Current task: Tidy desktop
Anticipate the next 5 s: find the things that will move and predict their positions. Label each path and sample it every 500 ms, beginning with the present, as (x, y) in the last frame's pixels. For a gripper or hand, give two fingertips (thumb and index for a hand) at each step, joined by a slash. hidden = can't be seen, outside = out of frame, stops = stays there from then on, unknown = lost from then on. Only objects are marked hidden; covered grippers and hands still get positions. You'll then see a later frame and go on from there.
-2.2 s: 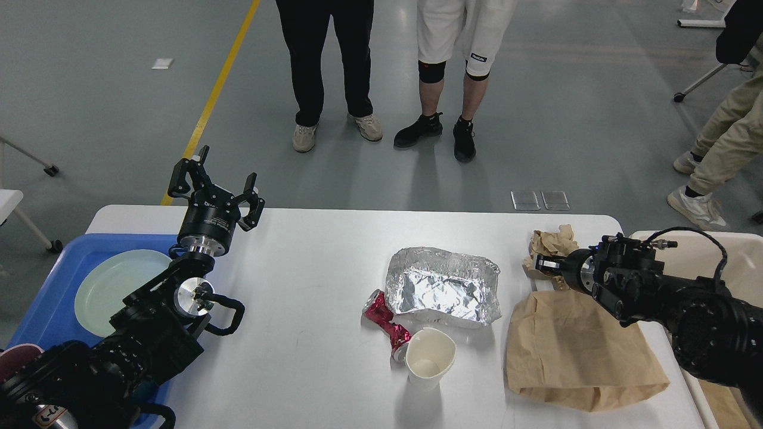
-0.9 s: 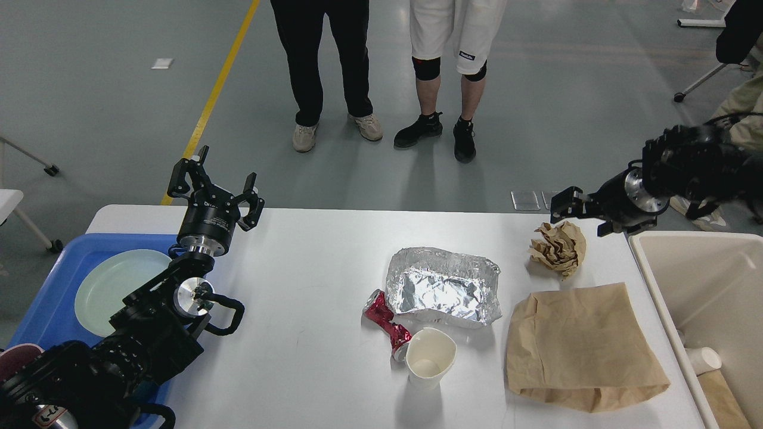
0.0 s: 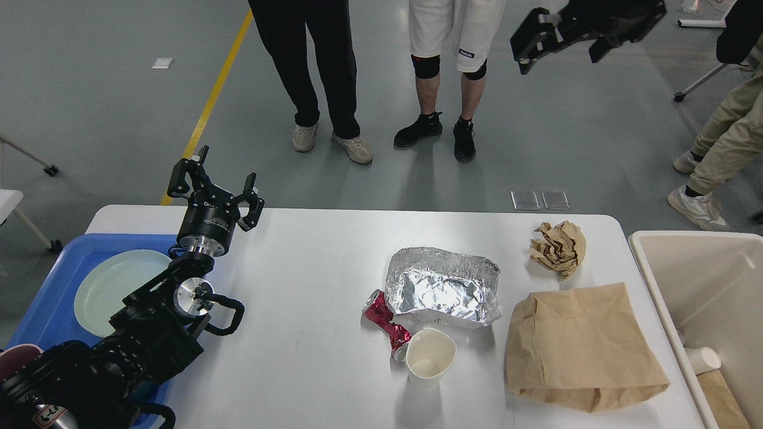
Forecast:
robot's right gripper: (518, 67)/(582, 56) (482, 149)/(536, 136) (498, 194)/(542, 185) (538, 227)/(582, 222) (552, 253)/(596, 251) (539, 256)/(582, 257) (531, 260)/(572, 263) (531, 258)/(555, 262) (527, 254)/(560, 260) (551, 254)/(596, 258) (566, 176)/(621, 181)

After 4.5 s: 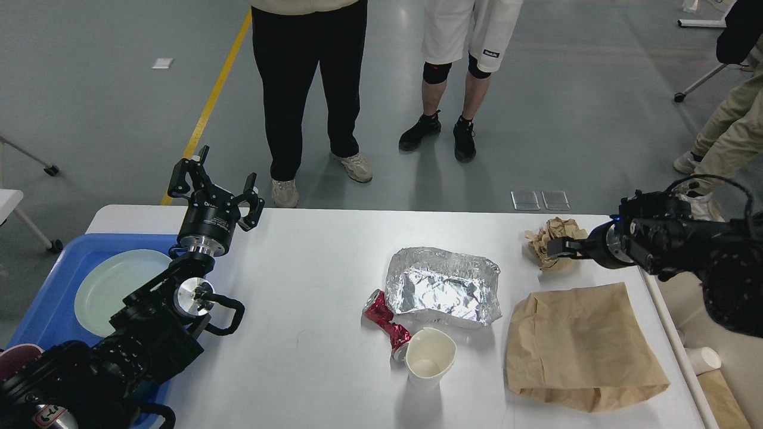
crumpled brown paper ball: (557, 244) (557, 244) (559, 258) (563, 281) (566, 303) (566, 303) (566, 303) (560, 302) (546, 300) (546, 290) (576, 261)
flat brown paper bag: (582, 348) (582, 348) (585, 357) (590, 371) (595, 385) stops
hand on the left: outside outside (291, 38)/(287, 43) (293, 20)/(292, 25) (295, 3)/(297, 9) (296, 21)/(301, 27) (288, 46)/(298, 49) outside outside outside outside
hand on the right: outside outside outside outside (507, 205)/(522, 211) (415, 113)/(424, 117) outside outside outside outside outside
robot's right gripper: (555, 250)/(600, 254) (565, 170)/(621, 176) (513, 110)/(582, 98) (516, 127)/(585, 115) (581, 192)/(648, 193) (575, 267)/(630, 272) (555, 293)/(602, 301) (548, 310)/(594, 317) (533, 299)/(563, 305) (547, 309)/(547, 309) (562, 269)/(562, 269)

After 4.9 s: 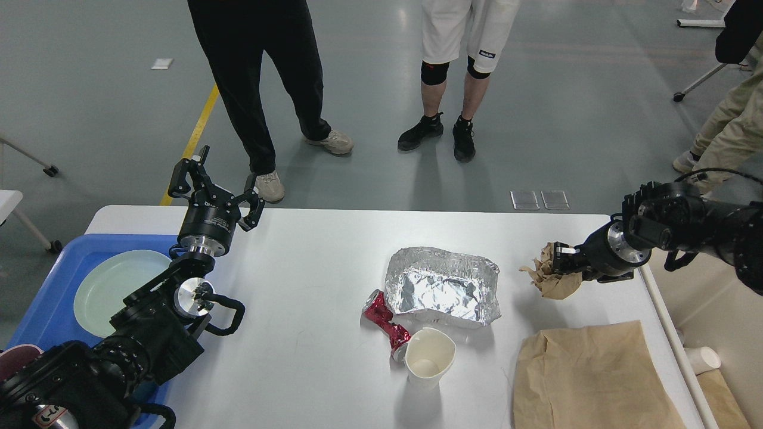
crumpled brown paper ball: (554, 272) (646, 224) (745, 226) (743, 281) (748, 301) hidden hidden hidden hidden hidden hidden
robot's right gripper: (559, 277)/(559, 277) (647, 230)/(647, 230) outside (759, 287)/(759, 287) (756, 289)/outside (761, 278)/outside outside (707, 181)/outside (545, 165)/(602, 163) (459, 254)/(504, 249) (469, 280)/(512, 278)

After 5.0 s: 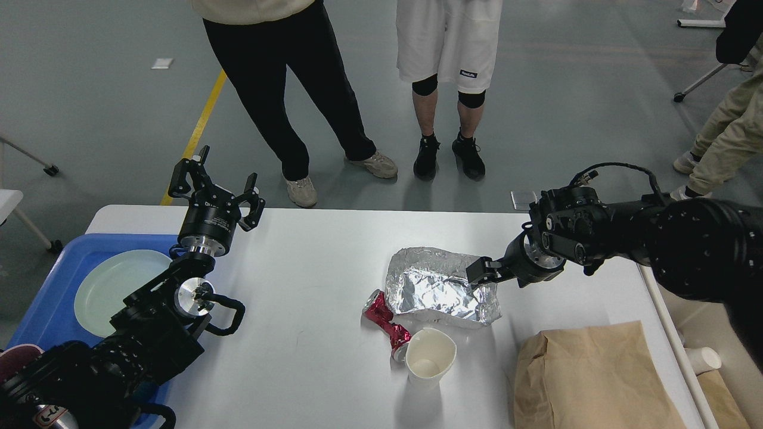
aluminum foil tray: (442, 286) (442, 286) (444, 287) (448, 290) (467, 258) (505, 141) (656, 147) (762, 183) (756, 256) (697, 377) (704, 387)
robot's right gripper: (470, 281)/(513, 279) (475, 300)/(516, 301) (488, 299)/(488, 299) (489, 294)/(489, 294) (511, 263)/(511, 263) (564, 137)/(564, 137) (742, 142)/(742, 142) outside outside outside outside

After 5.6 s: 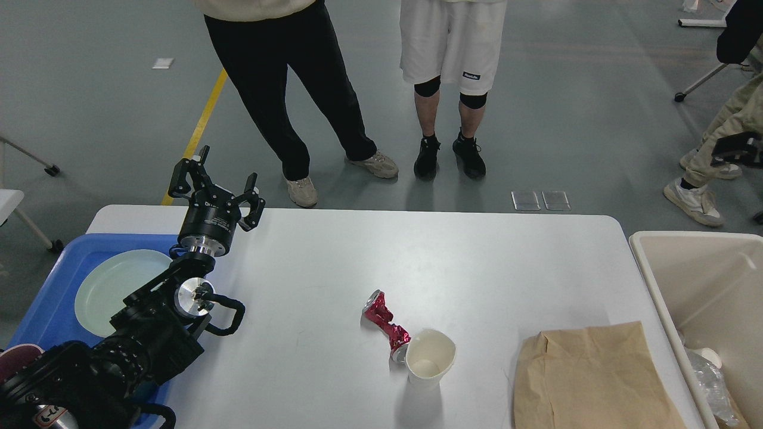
flat brown paper bag: (595, 385) (595, 385) (595, 385) (595, 385) (595, 385) (595, 385) (595, 385) (602, 388) (617, 379) (613, 325) (684, 229)
robot's right gripper: (715, 160)/outside (602, 108)/(661, 108) (568, 197)/(625, 179) (616, 270)/(677, 264) (616, 328)/(675, 325) (600, 347)/(655, 347) (614, 356)/(668, 358) (630, 360)/(656, 360) (639, 354)/(639, 354) (642, 293)/(642, 293) (724, 193)/(724, 193)

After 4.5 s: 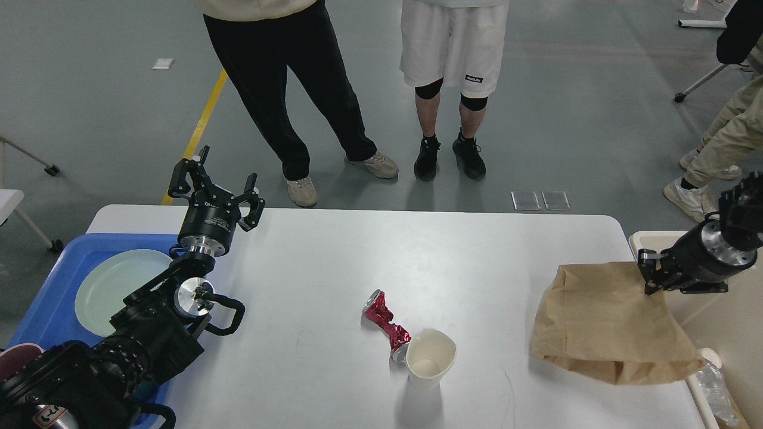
flat brown paper bag: (613, 324) (685, 227) (762, 170) (762, 226) (760, 273) (717, 334) (712, 346) stops
robot's right gripper: (643, 292)/(643, 292) (726, 191)/(726, 191) outside outside outside outside (753, 278)/outside (678, 181)/(734, 202) (518, 161)/(573, 152) (457, 263)/(505, 237) (444, 311)/(489, 284)

